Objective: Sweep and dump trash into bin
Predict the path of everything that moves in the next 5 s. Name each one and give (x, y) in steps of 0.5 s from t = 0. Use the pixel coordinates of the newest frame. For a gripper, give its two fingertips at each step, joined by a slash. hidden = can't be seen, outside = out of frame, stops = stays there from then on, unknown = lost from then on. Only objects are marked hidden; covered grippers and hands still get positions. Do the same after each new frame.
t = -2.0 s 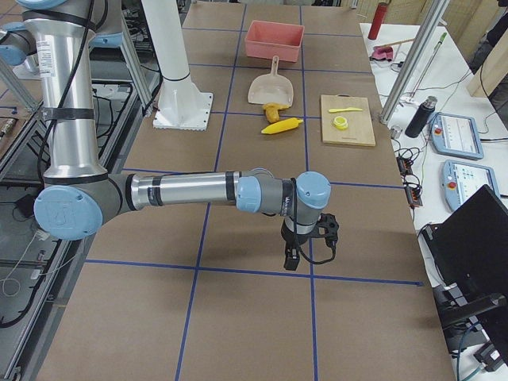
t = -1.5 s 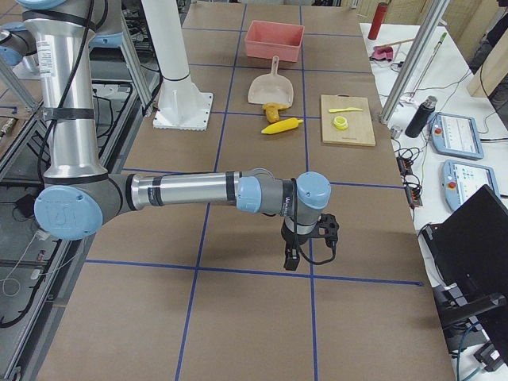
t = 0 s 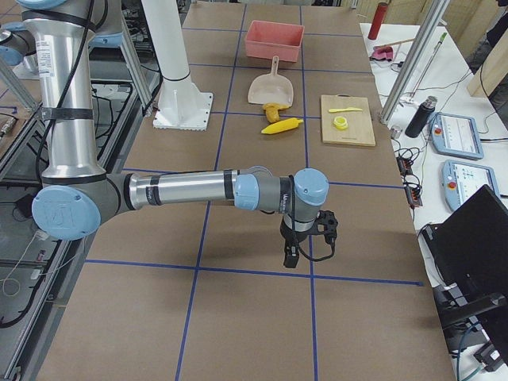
robot's left gripper: outside outside outside outside outside outside outside (295, 4)/(285, 10) (291, 25)/(275, 27) (285, 35)/(269, 36) (288, 44)/(272, 44)
robot's right gripper: (286, 237)/(287, 264) (287, 236)/(288, 262) (288, 235)/(290, 261) (290, 233)/(292, 260) (294, 225)/(297, 251) (293, 194)/(293, 217) (279, 174)/(281, 193) (257, 179)/(258, 199) (244, 182)/(244, 200) (237, 188)/(236, 206) (234, 189)/(234, 207)

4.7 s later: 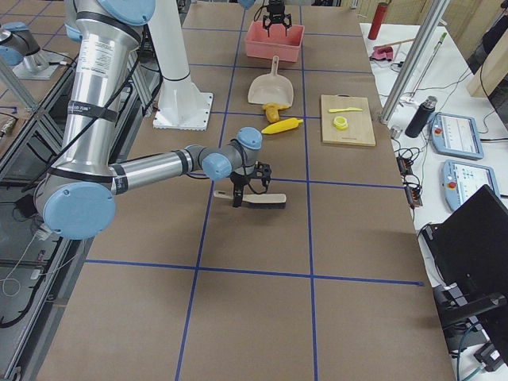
beige hand brush with black bristles: (255, 199) (255, 199) (255, 199) (256, 195) (266, 172) (273, 154) (274, 147) (272, 144) (270, 141) (272, 136) (272, 130)
robot's left gripper: (285, 38)/(269, 39) (289, 46)/(273, 46) (286, 52)/(270, 52) (282, 59)/(266, 58) (283, 62)/(268, 61) (286, 66)/(270, 65) stops
robot's right gripper: (236, 188)/(235, 206) (233, 190)/(233, 208) (231, 193)/(231, 206) (231, 194)/(231, 199) (236, 177)/(236, 182) (250, 152)/(250, 157) (250, 150)/(250, 154) (250, 145)/(251, 148) (247, 143)/(248, 146) (250, 139)/(251, 142) (252, 132)/(253, 134)

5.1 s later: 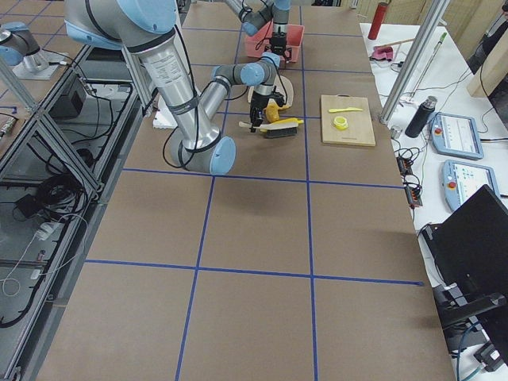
beige hand brush with black bristles: (272, 129) (273, 118) (273, 108) (273, 104) (273, 104) (268, 104) (266, 103) (264, 101) (263, 99) (265, 100) (265, 120)
beige dustpan: (271, 87) (271, 87) (271, 87) (271, 87) (271, 87) (271, 87) (271, 87) (271, 87) (271, 87) (271, 87) (276, 76)
yellow corn cob: (282, 125) (279, 116) (276, 107) (276, 104) (276, 102) (276, 99) (275, 97) (274, 94) (274, 92) (274, 91) (278, 80)
tan ginger root: (275, 106) (275, 102) (275, 98) (275, 96) (275, 95) (273, 93) (272, 91) (273, 89) (273, 87) (273, 86) (277, 75)
yellow-brown potato: (272, 115) (271, 108) (270, 101) (269, 98) (268, 97) (264, 95) hidden hidden hidden hidden hidden
robot's right gripper: (251, 130)/(252, 133) (249, 119)/(250, 122) (251, 109)/(252, 113) (255, 102)/(255, 106) (253, 105)/(254, 109) (248, 105)/(249, 109) (242, 99)/(242, 103) (242, 92)/(241, 96) (243, 93)/(242, 97) (245, 91)/(245, 95) (245, 101)/(244, 106)

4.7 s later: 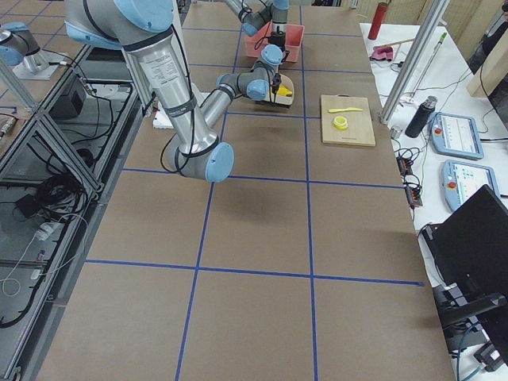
beige hand brush with black bristles: (266, 100) (265, 130) (263, 160) (261, 182) (256, 187) (251, 193) (248, 196) stops
beige dustpan: (271, 87) (279, 71) (287, 55) (290, 41) (286, 29) (282, 17) (278, 10) (274, 9) (271, 8) (271, 14) (273, 24)
yellow corn cob: (274, 90) (280, 75) (287, 59) (290, 44) (286, 32) (283, 19) (281, 12) hidden hidden hidden hidden
tan ginger root: (273, 86) (278, 70) (284, 54) (286, 40) (281, 27) (277, 15) (275, 8) hidden hidden hidden hidden
yellow-brown potato: hidden hidden hidden (277, 42) (274, 30) (271, 18) (270, 11) hidden hidden hidden hidden
robot's left gripper: (279, 71)/(273, 70) (280, 69)/(274, 69) (285, 50)/(279, 51) (284, 26)/(278, 27) (270, 8)/(265, 9) (260, 1)/(256, 3) outside outside outside outside outside
robot's right gripper: (246, 92)/(245, 97) (247, 110)/(246, 115) (246, 154)/(246, 159) (231, 184)/(231, 190) (227, 194)/(226, 200) (224, 196)/(224, 202) (223, 194)/(224, 200) (226, 183)/(227, 201) (258, 171)/(258, 191) (280, 180)/(282, 202) (278, 206)/(280, 230)

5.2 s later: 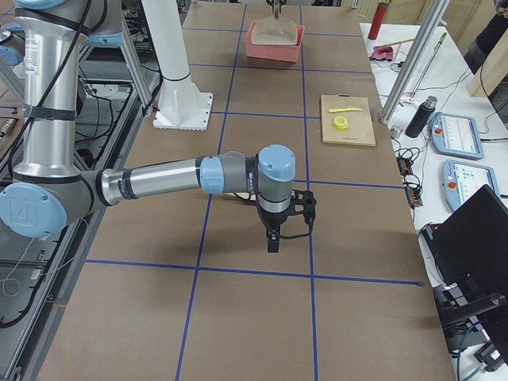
beige dustpan: (275, 29) (272, 70) (273, 84) (274, 89) (273, 90) (272, 91) stops
robot's left gripper: (279, 16)/(273, 17) (282, 57)/(277, 57) (278, 73)/(272, 73) (281, 73)/(275, 73) (281, 73)/(275, 73) (279, 75)/(273, 75) (277, 76)/(271, 76) (276, 76)/(270, 76) (278, 70)/(263, 69) (283, 48)/(267, 49) (292, 14)/(279, 20)
robot's right gripper: (272, 224)/(272, 250) (273, 232)/(269, 259) (277, 234)/(273, 261) (282, 237)/(279, 264) (282, 237)/(279, 264) (281, 234)/(278, 261) (282, 234)/(278, 262) (281, 235)/(277, 262) stops

